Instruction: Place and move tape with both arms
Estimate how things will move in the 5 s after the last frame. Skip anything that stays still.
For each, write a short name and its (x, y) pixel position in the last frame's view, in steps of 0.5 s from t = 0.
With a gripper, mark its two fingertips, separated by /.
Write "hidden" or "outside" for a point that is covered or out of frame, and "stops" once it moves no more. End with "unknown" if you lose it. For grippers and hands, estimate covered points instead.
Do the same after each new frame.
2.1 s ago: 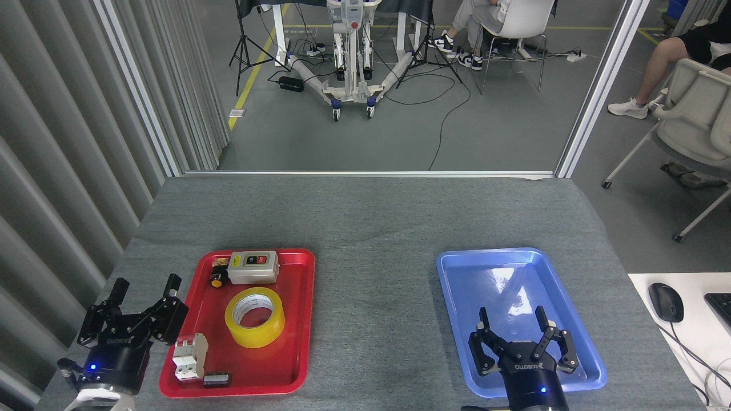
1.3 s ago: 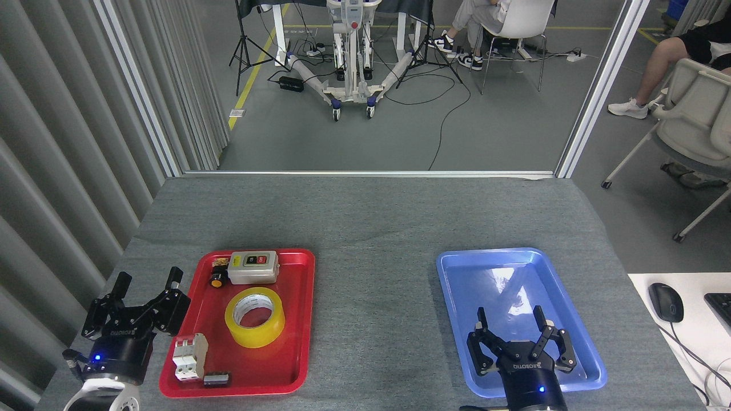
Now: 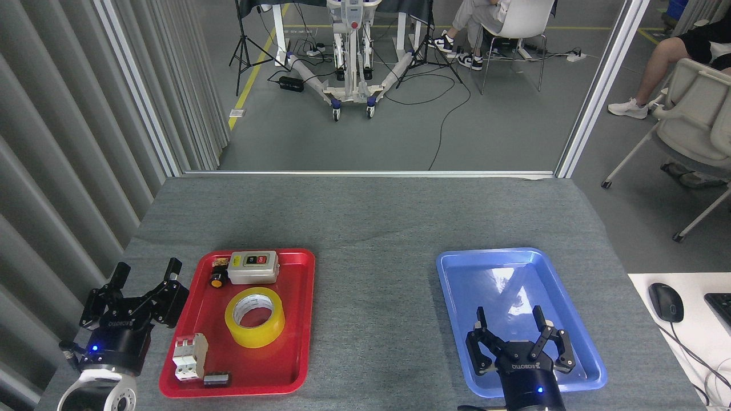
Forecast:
robot's left gripper: (126, 260)/(174, 256) (119, 264)/(164, 257) (115, 265)/(159, 258) (163, 317)/(200, 312) (140, 318)/(181, 315) (161, 327)/(200, 334) (213, 316)/(250, 327) (247, 317)/(291, 310) (234, 317)/(278, 309) (216, 312)/(259, 309) (216, 310)/(253, 310)

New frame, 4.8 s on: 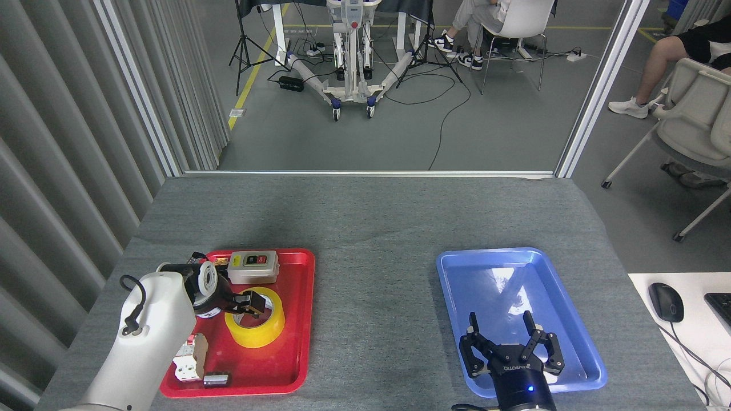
yellow tape roll: (255, 317) (255, 317) (259, 317) (259, 317) (259, 317) (261, 315) (254, 316) (260, 287) (322, 265) (392, 277) (412, 295)
robot's left gripper: (215, 310)/(255, 310) (217, 310)/(259, 310) (230, 312)/(270, 309) (230, 315)/(267, 311) (235, 307)/(248, 307) (240, 308)/(240, 308) (228, 303)/(228, 303) (246, 290)/(246, 290) (306, 289)/(306, 289) (379, 285)/(379, 285) (390, 316)/(390, 316)
robot's right gripper: (524, 312)/(474, 314) (522, 310)/(472, 312) (522, 310)/(472, 312) (523, 309)/(473, 311) (523, 309)/(473, 312) (523, 309)/(473, 312) (526, 309)/(476, 312) (544, 295)/(490, 303) (546, 294)/(492, 304) (534, 295)/(482, 318) (519, 295)/(470, 325)

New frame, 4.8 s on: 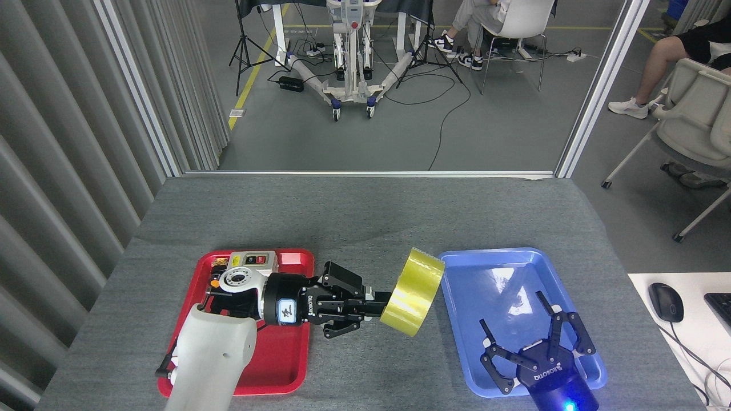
yellow tape roll: (412, 291) (410, 305) (409, 315) (409, 315) (405, 315) (401, 314) (399, 313) (397, 308) (389, 305) (395, 301) (398, 300)
robot's left gripper: (390, 306)/(390, 306) (388, 324)/(388, 324) (384, 325)/(384, 325) (384, 325)/(384, 325) (380, 325)/(380, 325) (377, 324)/(377, 324) (375, 324)/(375, 324) (374, 321)/(374, 321) (347, 341)/(360, 310) (340, 342)/(354, 312) (294, 336)/(312, 309)
robot's right gripper: (533, 293)/(482, 319) (495, 318)/(455, 358) (463, 326)/(430, 371) (431, 325)/(403, 364) (413, 323)/(390, 354) (406, 329)/(391, 350) (398, 329)/(385, 347) (389, 328)/(382, 336) (382, 333)/(380, 336) (383, 328)/(381, 330) (384, 328)/(382, 330)

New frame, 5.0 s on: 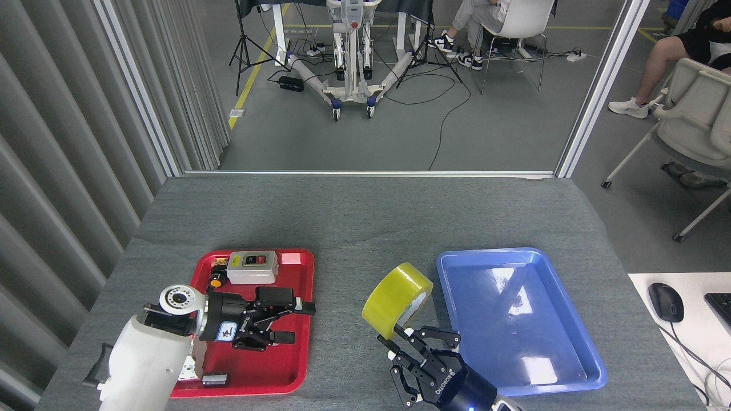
yellow tape roll: (397, 300) (429, 274) (508, 249) (531, 270) (519, 310) (519, 312) (509, 312) stops
robot's left gripper: (294, 336)/(312, 309) (243, 299)/(267, 273) (185, 260)/(218, 238) (209, 231)/(231, 205) (174, 229)/(208, 214) (154, 270)/(194, 261) (162, 264)/(211, 270) (164, 271)/(213, 277) (146, 268)/(195, 270) (133, 262)/(184, 265) (133, 266)/(183, 268)
robot's right gripper: (384, 328)/(382, 330) (417, 296)/(416, 298) (509, 254)/(507, 255) (526, 275)/(524, 275) (491, 310)/(490, 310) (505, 305)/(497, 303) (514, 304)/(483, 297) (513, 286)/(473, 279) (535, 251)/(491, 258) (561, 266)/(513, 271) (586, 306)/(535, 305)

